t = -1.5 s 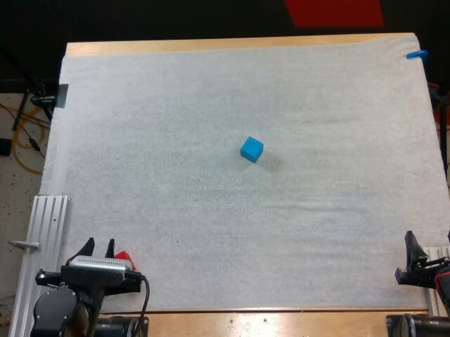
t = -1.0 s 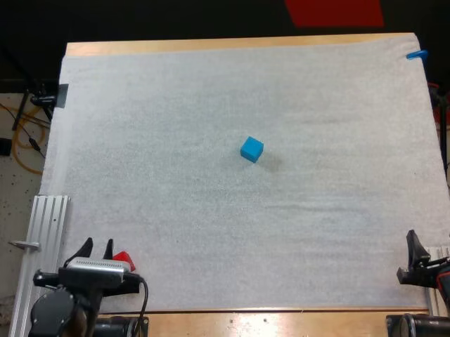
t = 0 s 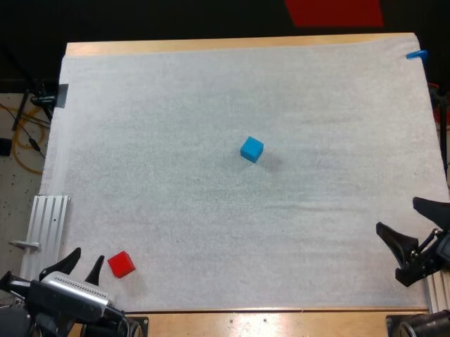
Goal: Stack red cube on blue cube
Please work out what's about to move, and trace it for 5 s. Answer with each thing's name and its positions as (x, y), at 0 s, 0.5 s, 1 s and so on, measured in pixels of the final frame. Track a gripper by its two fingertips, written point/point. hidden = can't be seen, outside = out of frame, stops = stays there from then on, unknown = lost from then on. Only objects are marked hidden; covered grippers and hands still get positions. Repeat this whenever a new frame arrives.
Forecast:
red cube: (122, 265) (122, 265) (122, 265) (122, 265) (122, 265) (122, 264) (123, 264) (143, 260) (176, 253) (210, 246) (227, 243)
robot's left gripper: (76, 257)/(98, 262) (69, 257)/(91, 259) (38, 260)/(59, 255) (75, 259)/(75, 259) (80, 249)/(80, 249) (93, 264)/(93, 264) (103, 266)/(103, 266) (120, 255)/(120, 255) (150, 248)/(150, 248) (198, 238)/(198, 238) (213, 208)/(213, 208)
robot's right gripper: (379, 233)/(411, 200) (353, 235)/(359, 222) (325, 251)/(325, 251) (317, 243)/(317, 243) (313, 238)/(313, 238) (312, 237)/(312, 237) stops

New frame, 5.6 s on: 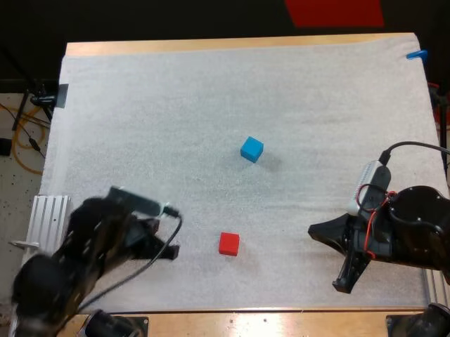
red cube: (229, 244) (229, 244) (229, 244) (229, 244) (229, 244) (229, 243) (230, 243) (240, 200) (250, 157) (255, 137) (252, 135)
robot's left gripper: (156, 224)/(156, 224) (135, 274)/(135, 274) (139, 273)/(139, 273) (139, 272)/(139, 272) (139, 272)/(139, 272) (139, 272)/(139, 272) (139, 272)/(139, 272) (139, 272)/(139, 272) (139, 272)/(139, 272) (142, 275)/(142, 275) (142, 275)/(142, 275)
robot's right gripper: (311, 232)/(311, 232) (309, 220)/(309, 220) (273, 229)/(275, 196) (239, 249)/(233, 221) (233, 251)/(228, 225) (230, 251)/(226, 222) (230, 249)/(228, 229) (217, 219)/(217, 198) (242, 163)/(249, 142) (252, 144)/(258, 125) (248, 141)/(255, 123)

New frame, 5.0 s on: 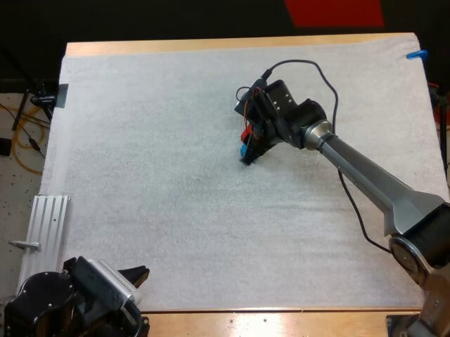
robot's left gripper: (142, 275)/(142, 275) (142, 275)/(142, 275) (143, 275)/(143, 275) (143, 275)/(143, 275) (132, 228)/(132, 228) (132, 150)/(146, 152) (82, 135)/(107, 134) (90, 141)/(117, 142) (65, 188)/(95, 190) (64, 252)/(94, 254) (73, 259)/(101, 260)
robot's right gripper: (248, 141)/(255, 123) (248, 148)/(254, 130) (250, 147)/(255, 129) (248, 146)/(257, 122) (245, 113)/(259, 86) (331, 67)/(356, 49) (412, 59)/(442, 48) (424, 112)/outside (433, 174)/outside (434, 226)/outside (415, 248)/outside

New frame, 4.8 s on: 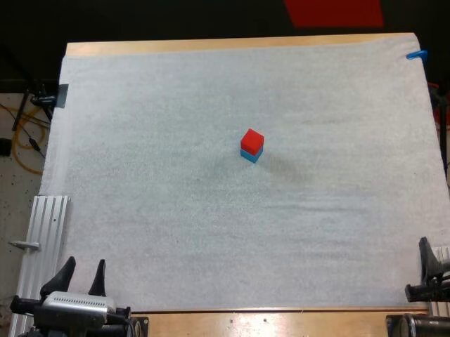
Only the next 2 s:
robot's left gripper: (72, 265)/(101, 266) (80, 243)/(107, 243) (94, 241)/(119, 241) stops
robot's right gripper: (422, 248)/outside (410, 243)/(446, 230) (403, 244)/(437, 231) stops

